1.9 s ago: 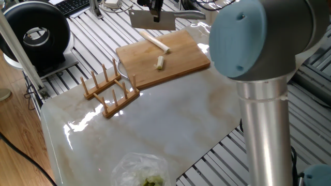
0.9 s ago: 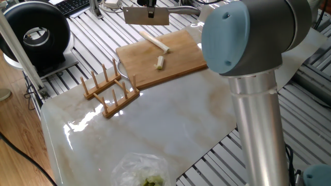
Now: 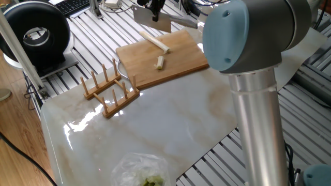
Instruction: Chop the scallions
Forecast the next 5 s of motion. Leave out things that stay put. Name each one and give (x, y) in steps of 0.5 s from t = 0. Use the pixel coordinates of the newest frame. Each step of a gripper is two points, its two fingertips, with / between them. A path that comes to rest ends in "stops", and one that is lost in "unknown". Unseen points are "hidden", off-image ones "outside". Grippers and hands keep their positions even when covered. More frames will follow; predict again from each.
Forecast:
steel cleaver: (160, 20) (162, 23) (164, 27) (166, 32) (167, 35) (167, 37) (165, 39) (162, 42) (163, 41) (163, 34) (158, 28)
gripper: (154, 21)/(154, 21) (157, 23)/(157, 23) (159, 27)/(160, 27) (162, 31)/(162, 31) (163, 34)/(163, 34) (163, 37)/(163, 37) (162, 38)/(162, 38) (158, 41)/(158, 41) (157, 41)/(157, 41) (160, 36)/(160, 36) (152, 29)/(152, 29)

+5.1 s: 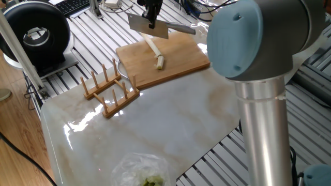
steel cleaver: (156, 27) (157, 25) (157, 24) (159, 26) (161, 27) (163, 29) (165, 29) (168, 27) (163, 26) (153, 29) (148, 32)
gripper: (151, 28)/(151, 28) (151, 26)/(151, 26) (153, 26)/(153, 26) (155, 29)/(155, 29) (157, 31)/(157, 31) (159, 31)/(159, 31) (162, 31)/(162, 31) (164, 29)/(164, 29) (156, 26)/(156, 26) (147, 30)/(147, 30) (144, 32)/(145, 31)

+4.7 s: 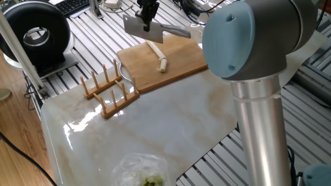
steel cleaver: (151, 30) (145, 34) (141, 37) (140, 38) (139, 40) (140, 40) (146, 38) (149, 39) (152, 40) (155, 40) (158, 39)
gripper: (146, 31)/(146, 31) (144, 32)/(144, 32) (138, 33)/(138, 33) (137, 36)/(137, 36) (134, 40)/(135, 40) (135, 37)/(136, 37) (142, 35)/(142, 35) (147, 36)/(147, 36) (149, 37)/(149, 37) (152, 37)/(153, 37) (155, 35)/(155, 35)

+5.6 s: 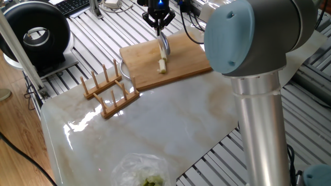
steel cleaver: (161, 38) (164, 37) (166, 36) (160, 35) (157, 35) (160, 37) (165, 37) (170, 36) (170, 34) (166, 26) (164, 25)
gripper: (159, 35)/(159, 35) (162, 34)/(162, 34) (163, 33)/(164, 33) (156, 30)/(157, 30) (153, 31)/(153, 31) (157, 34)/(158, 34) (163, 35)/(163, 35) (167, 36)/(168, 35) (166, 33)/(167, 33) (161, 26)/(161, 26) (155, 25)/(156, 25)

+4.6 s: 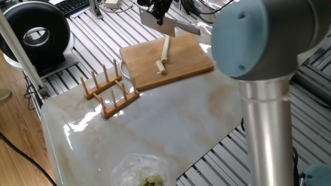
steel cleaver: (164, 24) (164, 26) (164, 27) (167, 30) (170, 35) (174, 39) (176, 39) (172, 37) (169, 36) (167, 37) (167, 38)
gripper: (159, 25)/(160, 24) (155, 25)/(155, 25) (158, 28)/(158, 28) (161, 32)/(161, 32) (166, 37)/(166, 37) (168, 41)/(168, 40) (171, 41)/(171, 41) (166, 39)/(166, 39) (163, 38)/(163, 38) (162, 39)/(162, 39) (161, 40)/(161, 40)

